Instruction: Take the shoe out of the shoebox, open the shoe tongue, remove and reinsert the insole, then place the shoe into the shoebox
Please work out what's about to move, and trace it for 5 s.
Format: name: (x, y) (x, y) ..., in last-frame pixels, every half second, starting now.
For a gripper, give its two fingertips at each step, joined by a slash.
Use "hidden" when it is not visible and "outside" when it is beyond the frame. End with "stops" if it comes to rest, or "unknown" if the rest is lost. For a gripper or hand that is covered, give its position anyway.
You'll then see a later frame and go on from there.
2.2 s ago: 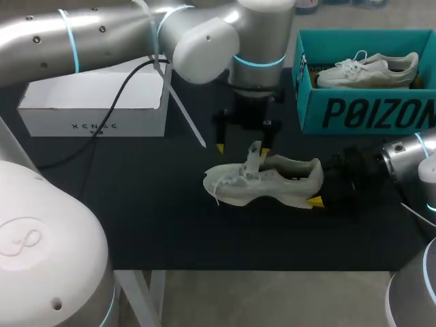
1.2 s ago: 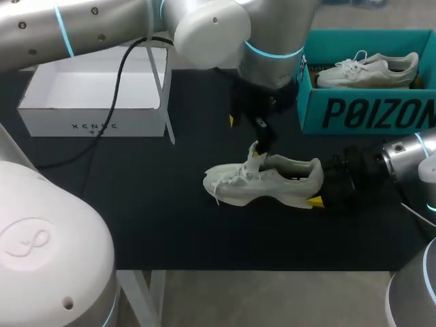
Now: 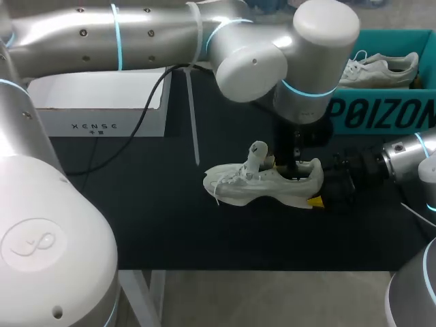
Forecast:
robot's left gripper: (278, 166)/(278, 166) (279, 169)/(279, 169) (283, 162)/(283, 162) (282, 178)/(282, 178) (282, 184)/(282, 185) (282, 179)/(283, 190) (281, 183)/(282, 193) (282, 190)/(282, 191) (280, 187)/(280, 187) (278, 177)/(278, 178) (276, 169)/(276, 169)

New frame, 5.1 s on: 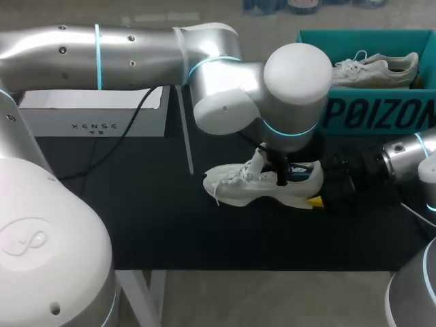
blue insole: (266, 178) (266, 178) (267, 179) (267, 179) (267, 178) (268, 177) (273, 172) (296, 166) (318, 153) (311, 138) (304, 134)
robot's left gripper: (277, 169)/(277, 169) (281, 171)/(281, 173) (291, 169)/(291, 180) (294, 168)/(295, 179) (295, 170)/(295, 175) (297, 169)/(297, 170) (295, 159)/(295, 161) (324, 163)/(324, 165) (356, 145)/(356, 146) (332, 113)/(332, 115) (327, 113)/(327, 114)

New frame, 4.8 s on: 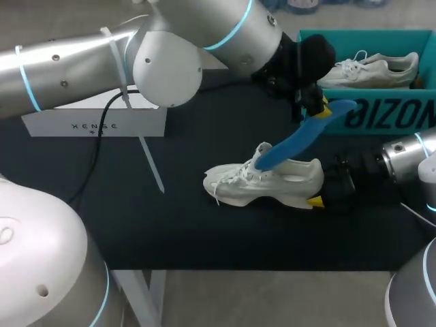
blue insole: (304, 136) (304, 133) (289, 106) (286, 96) (284, 87) (290, 67) (290, 69) (288, 71) stops
robot's left gripper: (326, 113)/(327, 114) (327, 103)/(327, 104) (302, 70)/(302, 70) (300, 72)/(299, 72) (285, 45)/(285, 46) (286, 23)/(285, 24) (282, 24)/(281, 24) stops
robot's right gripper: (308, 202)/(302, 180) (307, 202)/(302, 180) (307, 202)/(302, 180) (307, 202)/(302, 180) (307, 202)/(302, 180) (307, 202)/(302, 180) (307, 202)/(302, 180) (307, 202)/(302, 180) (316, 203)/(311, 177) (327, 194)/(323, 166) (327, 178)/(324, 149)

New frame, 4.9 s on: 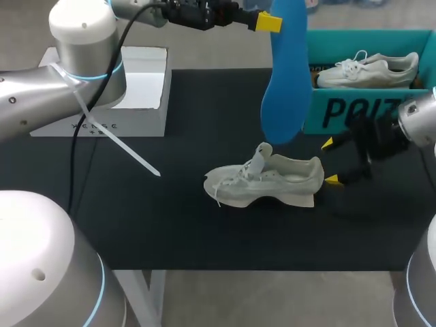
white sneaker: (265, 182) (265, 182) (265, 182) (266, 181) (269, 178) (273, 174) (277, 171) (284, 165) (293, 157) (301, 159) (307, 157)
robot's right gripper: (327, 181)/(324, 152) (316, 167)/(315, 139) (305, 165)/(305, 138) (300, 172)/(299, 146) (297, 172)/(296, 159) (292, 165)/(292, 164) (308, 152)/(308, 151) (314, 150)/(314, 148) (325, 145)/(326, 144) (335, 158)/(336, 157) (336, 163)/(337, 163)

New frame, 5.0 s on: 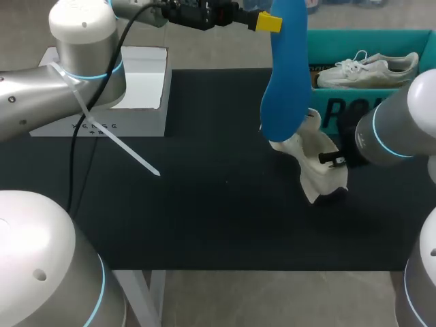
white sneaker: (307, 157) (302, 168) (294, 181) (292, 189) stops
robot's right gripper: (336, 163)/(337, 163) (332, 181)/(334, 181) (320, 195)/(322, 195) (311, 201)/(320, 201) (308, 180)/(343, 183) (316, 177)/(351, 181) (312, 170)/(344, 177) (333, 146)/(352, 164) (338, 133)/(349, 156) (329, 120)/(336, 148) (306, 107)/(312, 137)

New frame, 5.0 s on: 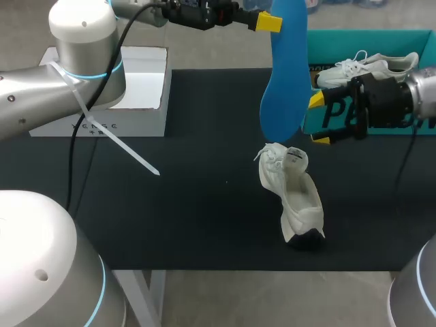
blue insole: (287, 72) (287, 72) (287, 72) (287, 72) (290, 75) (292, 92) (285, 121) (284, 133) (287, 133) (288, 141) (287, 152)
robot's left gripper: (280, 26)/(279, 26) (280, 26)/(279, 26) (280, 26)/(279, 26) (280, 26)/(279, 26) (284, 29)/(284, 29) (274, 59)/(274, 60) (272, 106)/(271, 107) (272, 107)/(272, 108) (273, 108)/(273, 109) (281, 132)/(280, 134) (275, 154)/(274, 156)
robot's right gripper: (306, 107)/(312, 137) (291, 110)/(294, 140) (286, 111)/(288, 141) stops

